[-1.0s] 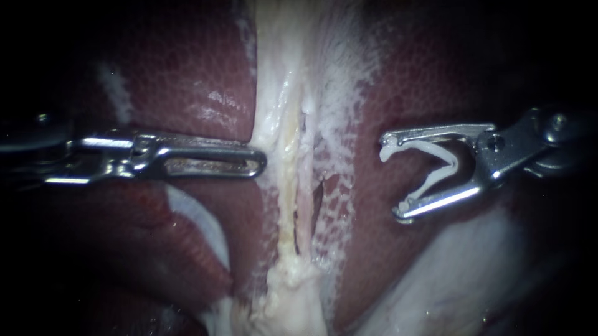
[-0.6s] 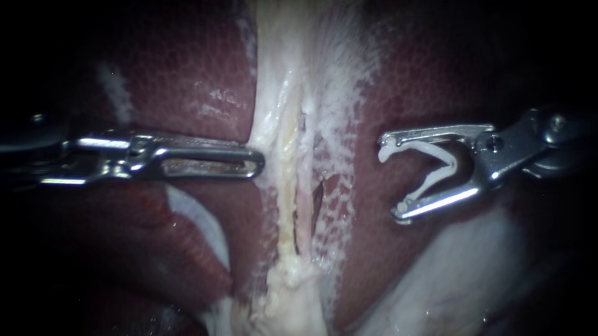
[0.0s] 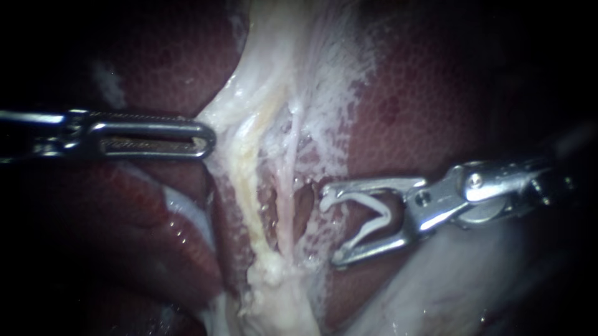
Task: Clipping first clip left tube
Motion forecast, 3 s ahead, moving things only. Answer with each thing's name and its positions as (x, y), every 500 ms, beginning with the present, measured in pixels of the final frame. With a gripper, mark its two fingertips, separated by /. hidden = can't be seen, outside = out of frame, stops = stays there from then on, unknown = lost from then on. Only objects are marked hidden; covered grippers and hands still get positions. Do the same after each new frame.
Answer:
white surgical clip: (357, 223) (309, 245) (290, 247) (273, 253) (258, 263) stops
left gripper: (210, 134)/(216, 141) (210, 138)/(216, 145) (212, 142)/(218, 148) (213, 145)/(219, 151) stops
right gripper: (323, 190)/(333, 262) (278, 217)/(285, 282) (263, 220)/(267, 285) (247, 231)/(250, 292) (229, 244)/(239, 302) (221, 251)/(231, 298) (225, 267)/(229, 281)

